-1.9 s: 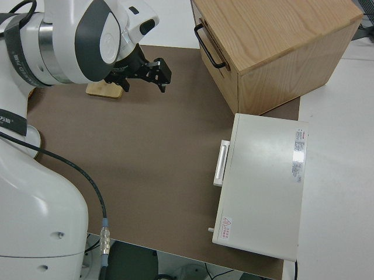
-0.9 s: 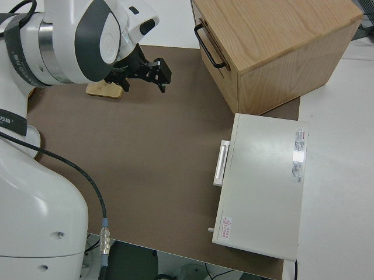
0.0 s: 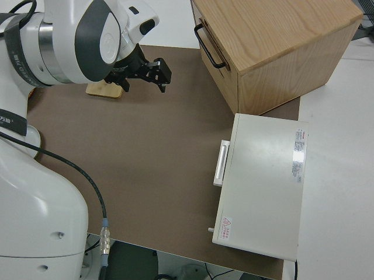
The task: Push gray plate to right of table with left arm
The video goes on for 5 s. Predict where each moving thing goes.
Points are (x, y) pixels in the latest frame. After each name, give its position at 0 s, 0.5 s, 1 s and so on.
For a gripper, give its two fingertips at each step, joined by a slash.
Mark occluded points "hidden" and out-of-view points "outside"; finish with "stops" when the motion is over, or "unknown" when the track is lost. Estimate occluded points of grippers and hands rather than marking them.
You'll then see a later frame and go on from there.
gray plate: (23, 143) (23, 143) (23, 143) (23, 143) (23, 144) (26, 145) (28, 146) (38, 149) (53, 153) (66, 157) (78, 159)
left gripper: outside outside outside outside (8, 146)/(1, 150) (9, 148)/(2, 152) (11, 149)/(2, 154) (21, 153)/(9, 158) (35, 158)/(21, 163) (47, 161)/(33, 167) (60, 164)/(44, 170)

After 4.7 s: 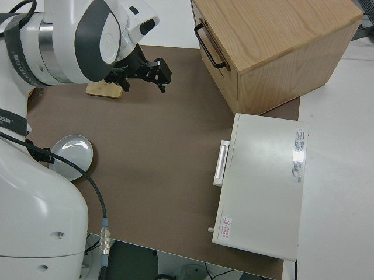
gray plate: (71, 158) (83, 160) (96, 162) (107, 163) (110, 163) (112, 163) stops
left gripper: (53, 163)/(38, 169) (65, 166)/(49, 171) (77, 168)/(61, 174) (88, 171)/(71, 177) (92, 171)/(74, 177) (95, 172)/(77, 178) (99, 170)/(80, 177) (101, 166)/(81, 173) (98, 161)/(77, 167) (78, 148)/(57, 154) (52, 132)/(32, 139)

